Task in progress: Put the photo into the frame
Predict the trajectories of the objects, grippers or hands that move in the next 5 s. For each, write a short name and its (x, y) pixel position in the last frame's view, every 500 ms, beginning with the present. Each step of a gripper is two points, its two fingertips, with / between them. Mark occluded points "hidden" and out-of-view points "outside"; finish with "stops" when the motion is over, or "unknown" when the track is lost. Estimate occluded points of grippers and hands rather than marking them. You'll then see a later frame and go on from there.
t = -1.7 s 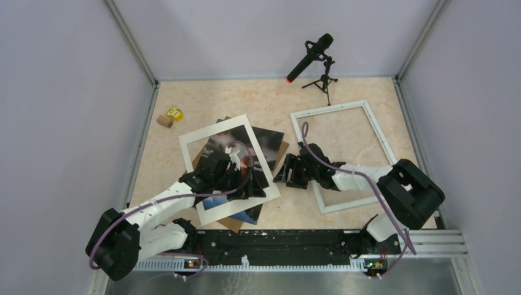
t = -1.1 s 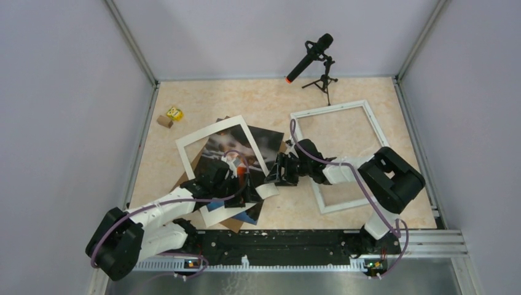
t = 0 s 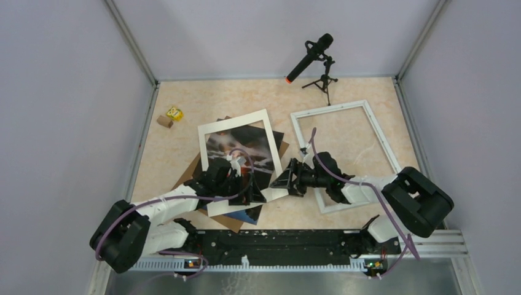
cream mat border: (240, 161) (240, 161) (241, 160) (259, 149) (315, 123) (340, 135) (347, 148) stops
robot's left gripper: (250, 203)/(265, 200) (252, 203)/(266, 201) (252, 202)/(267, 201) (259, 168)/(273, 172) (254, 121)/(271, 129) (259, 119)/(277, 128) (255, 126)/(274, 134) (252, 125)/(271, 133) (253, 127)/(272, 134) stops
robot's right gripper: (270, 184)/(278, 190) (270, 185)/(279, 192) (264, 180)/(274, 187) (280, 173)/(280, 173) (325, 146)/(326, 146) (387, 133)/(388, 133) (357, 159)/(357, 159) (359, 155)/(359, 155) (362, 154)/(363, 153) (351, 163)/(365, 154) (338, 165)/(360, 151)

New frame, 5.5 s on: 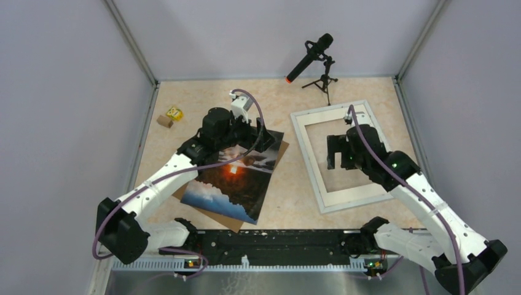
sunset photo: (234, 169) (234, 169) (234, 169) (234, 169) (234, 169) (232, 169) (230, 169) (228, 168) (239, 166) (283, 150) (379, 130)
robot's left gripper: (259, 132)/(276, 139) (260, 134)/(277, 140) (241, 168)/(258, 165) (230, 193)/(247, 186) (232, 194)/(249, 185) (233, 193)/(249, 186) (233, 193)/(250, 186) (238, 189)/(254, 184) (243, 139)/(258, 138) (242, 105)/(260, 107) (239, 114)/(259, 118)
robot's right gripper: (329, 157)/(356, 154) (305, 173)/(325, 177) (286, 174)/(303, 181) (265, 172)/(278, 179) (257, 174)/(267, 180) (256, 174)/(262, 180) (250, 170)/(255, 173) (250, 172)/(251, 172) (261, 167)/(261, 167) (301, 157)/(301, 157) (391, 137)/(392, 137)

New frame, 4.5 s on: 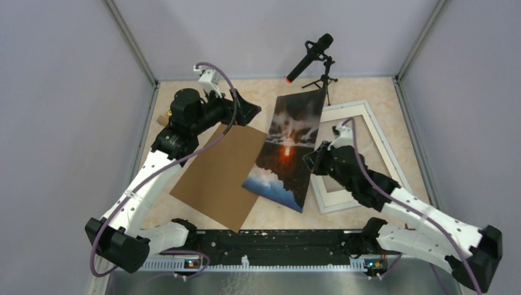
sunset photo: (286, 149) (385, 129) (398, 130) (390, 135) (369, 144) (355, 149) (353, 149) (352, 148) (351, 149) (349, 151) (348, 152)
robot's left gripper: (241, 104)/(259, 107) (239, 114)/(259, 119) (241, 116)/(261, 121) (245, 117)/(264, 123) (244, 117)/(264, 123) (244, 117)/(264, 123) (245, 118)/(264, 124) (246, 119)/(265, 125) stops
robot's right gripper: (304, 156)/(304, 156) (396, 136)/(397, 137) (428, 131)/(428, 131) (351, 137)/(351, 137) (334, 147)/(334, 146) (329, 144)/(329, 144) (330, 143)/(331, 143) (331, 144)/(331, 143) (328, 144)/(329, 144) (322, 155)/(333, 144) (314, 165)/(331, 154)

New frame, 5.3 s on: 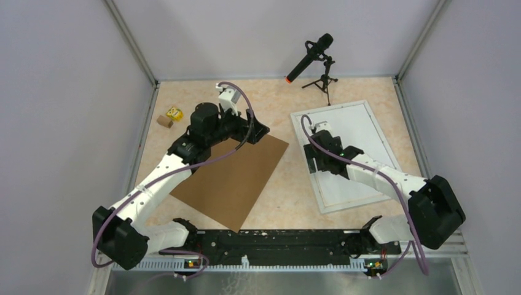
brown backing board: (230, 171) (230, 171) (230, 171) (230, 171) (233, 170) (238, 167) (252, 166) (271, 169) (286, 173) (287, 169) (291, 167)
robot's left gripper: (250, 122)/(268, 128) (251, 124)/(269, 130) (216, 132)/(237, 130) (187, 145)/(204, 135) (195, 147)/(211, 137) (205, 143)/(219, 132) (225, 143)/(237, 132) (242, 152)/(252, 141) (247, 159)/(256, 146) (248, 159)/(256, 146) (251, 163)/(259, 150)
robot's right gripper: (314, 164)/(334, 159) (296, 162)/(312, 165) (275, 165)/(292, 173) (264, 168)/(279, 178) (259, 164)/(272, 175) (257, 159)/(271, 170) (279, 146)/(296, 158) (302, 146)/(319, 157) (308, 151)/(323, 160) (312, 143)/(319, 149) (308, 145)/(310, 148)

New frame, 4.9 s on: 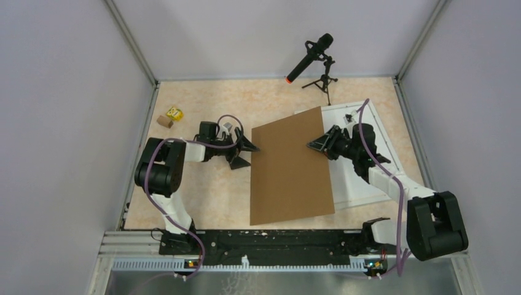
brown backing board: (290, 168) (300, 163) (364, 113) (405, 134) (392, 140) (382, 139) (376, 136) (370, 134) (367, 135) (366, 141) (364, 146)
robot's left gripper: (251, 163)/(260, 150) (249, 156)/(260, 146) (251, 143)/(263, 141) (255, 143)/(268, 144) (256, 134)/(271, 141) (254, 142)/(270, 151) stops
robot's right gripper: (307, 144)/(310, 147) (317, 139)/(318, 139) (382, 101)/(383, 101) (407, 114)/(408, 114) (383, 114)/(383, 114) (366, 111)/(366, 111) (357, 111)/(357, 111) (354, 111)/(354, 111) (352, 115)/(353, 115) (345, 126)/(355, 120) (332, 137)/(351, 127)

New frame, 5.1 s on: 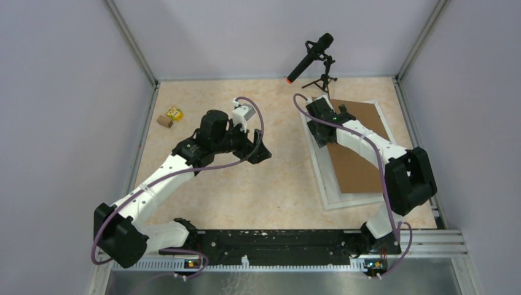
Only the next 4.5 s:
brown backing board: (363, 147) (361, 148) (358, 150) (356, 152) (354, 153) (353, 153) (343, 155) (306, 162) stops
white picture frame: (354, 153) (354, 153) (354, 153) (354, 153) (354, 153) (353, 153) (343, 155) (306, 162) stops
robot's left gripper: (254, 146)/(270, 154) (255, 147)/(271, 155) (256, 147)/(272, 156) (257, 148)/(272, 157) (257, 148)/(272, 157) (256, 149)/(272, 157) (253, 148)/(270, 155) (219, 142)/(238, 139) (254, 139)/(267, 138) (263, 134)/(275, 133)
robot's right gripper: (329, 139)/(351, 129) (324, 143)/(346, 133) (319, 147)/(341, 137) (319, 151)/(341, 142) (309, 158)/(328, 155) (308, 163)/(318, 162) (299, 161)/(306, 161) (251, 160)/(267, 160) (338, 144)/(349, 150) (348, 153)/(355, 158)

